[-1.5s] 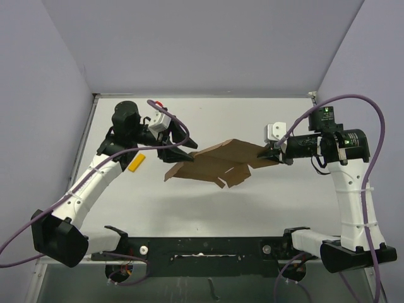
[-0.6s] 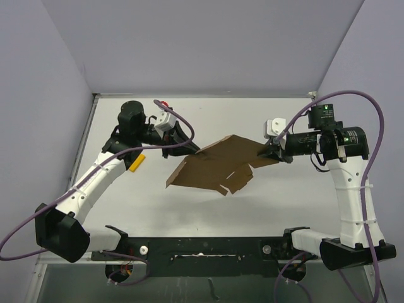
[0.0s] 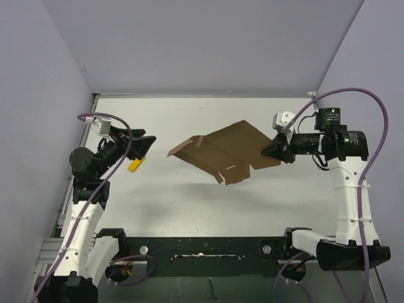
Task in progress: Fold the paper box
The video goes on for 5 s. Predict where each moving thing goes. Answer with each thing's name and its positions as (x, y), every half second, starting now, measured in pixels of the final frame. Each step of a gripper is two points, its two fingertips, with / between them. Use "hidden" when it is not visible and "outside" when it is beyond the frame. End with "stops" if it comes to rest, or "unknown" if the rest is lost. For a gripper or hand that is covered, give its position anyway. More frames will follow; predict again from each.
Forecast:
brown cardboard box: (225, 152) (225, 149) (224, 147) (224, 144) (224, 143) (224, 141) (224, 141) (224, 150) (222, 165) (223, 172) (221, 165)
robot's left gripper: (145, 130)/(155, 135) (151, 143)/(155, 140) (159, 141)/(161, 139) (164, 142)/(165, 142) (172, 143)/(172, 143) (173, 140)/(173, 140) (172, 140)/(172, 140) (139, 136)/(150, 144) (169, 142)/(175, 148) (171, 167)/(179, 170) (169, 165)/(178, 168)
robot's right gripper: (262, 152)/(262, 150) (261, 148)/(261, 147) (260, 147)/(261, 146) (261, 147)/(261, 145) (261, 146)/(261, 145) (260, 146)/(261, 145) (261, 147)/(261, 145) (262, 149)/(262, 148) (257, 154)/(257, 152) (247, 166)/(247, 165) (242, 158)/(242, 157)

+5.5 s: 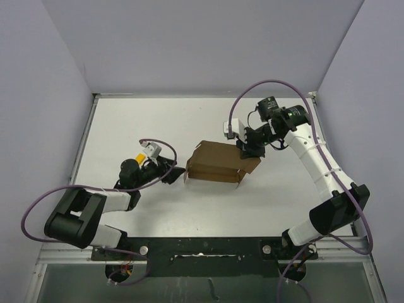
brown cardboard box: (221, 163) (220, 162) (220, 160) (218, 159) (214, 166) (211, 175) (210, 177) (208, 177) stops
robot's left gripper: (177, 162)/(185, 168) (184, 162)/(191, 171) (187, 156)/(195, 166) (188, 159)/(189, 161) (183, 168)/(184, 170) (181, 176)/(184, 177) (180, 178)/(185, 181) (178, 179)/(187, 183) (173, 178)/(189, 183) (169, 174)/(181, 174) (174, 181)/(179, 182)
robot's right gripper: (241, 157)/(241, 156) (240, 159)/(240, 158) (238, 161)/(238, 160) (235, 158)/(235, 156) (230, 156)/(231, 152) (231, 162)/(231, 162) (229, 163)/(229, 162) (227, 163)/(227, 162) stops

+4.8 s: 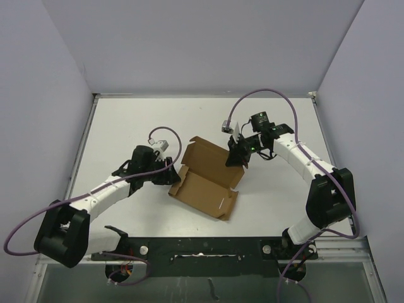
robot's left gripper: (172, 179)/(180, 179) (175, 183)/(178, 183) (176, 182)/(178, 183) (178, 181)/(179, 182) (183, 179)/(184, 180) (183, 181)/(185, 181) (182, 181)/(184, 181) (180, 183)/(183, 184) (176, 179)/(187, 182) (173, 183)/(189, 186) (168, 167)/(185, 172)

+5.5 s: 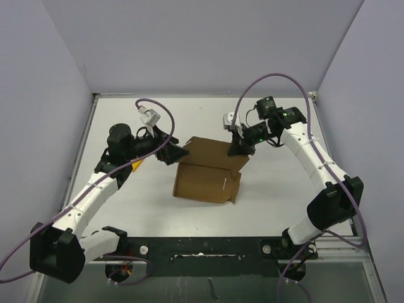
brown cardboard box: (209, 170) (213, 176) (213, 177) (213, 178) (212, 180) (210, 179) (208, 175) (208, 173) (210, 168) (209, 170) (207, 172)
robot's left gripper: (179, 140)/(189, 151) (190, 141)/(196, 152) (195, 139)/(197, 145) (199, 148)/(200, 149) (194, 153)/(194, 154) (183, 158)/(184, 159) (183, 156)/(184, 156) (183, 155)/(184, 155) (182, 149)/(183, 149) (183, 150)/(184, 150) (183, 152)/(184, 153)
robot's right gripper: (228, 154)/(228, 153) (228, 157)/(228, 156) (228, 158)/(228, 157) (228, 158)/(228, 156) (230, 158)/(229, 144) (240, 170)/(246, 160) (236, 171)/(240, 167) (238, 170)/(238, 169) (241, 162)/(241, 161) (235, 168)/(236, 166) (230, 171)/(233, 167)

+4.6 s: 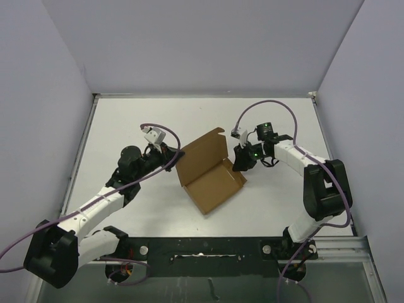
robot's left gripper: (183, 151)/(184, 152) (183, 152)/(184, 153) (183, 153)/(184, 154) (183, 154)/(184, 155) (184, 154)/(184, 155) (183, 156)/(184, 156) (182, 157)/(183, 158) (182, 159)/(183, 160) stops
robot's right gripper: (233, 169)/(235, 167) (230, 170)/(233, 166) (238, 162)/(238, 162) (234, 173)/(236, 172) (230, 176)/(233, 174) (229, 174)/(232, 171) (227, 176)/(231, 172) (226, 177)/(230, 174) (228, 172)/(229, 171) (228, 173)/(232, 168) (230, 172)/(234, 166)

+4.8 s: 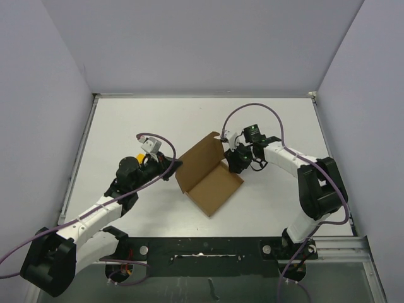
brown cardboard box: (208, 174) (208, 172) (208, 172) (217, 165) stops
yellow rectangular block: (136, 162) (136, 162) (136, 162) hidden (136, 162) (136, 162) (136, 162) (136, 162) (137, 163) (140, 163) (158, 160)
robot's left gripper: (181, 161)/(182, 161) (180, 159)/(181, 160) (180, 160)/(181, 160) (190, 145)/(192, 146) (177, 129)/(190, 133) (138, 143)/(155, 146) (133, 157)/(148, 160) (129, 161)/(141, 161) (133, 163)/(141, 164) (137, 164)/(143, 165) (160, 161)/(165, 161)
robot's right gripper: (230, 171)/(234, 165) (232, 173)/(235, 170) (232, 176)/(236, 169) (242, 160)/(251, 149) (242, 158)/(251, 145) (243, 156)/(251, 144) (244, 156)/(252, 144) stops

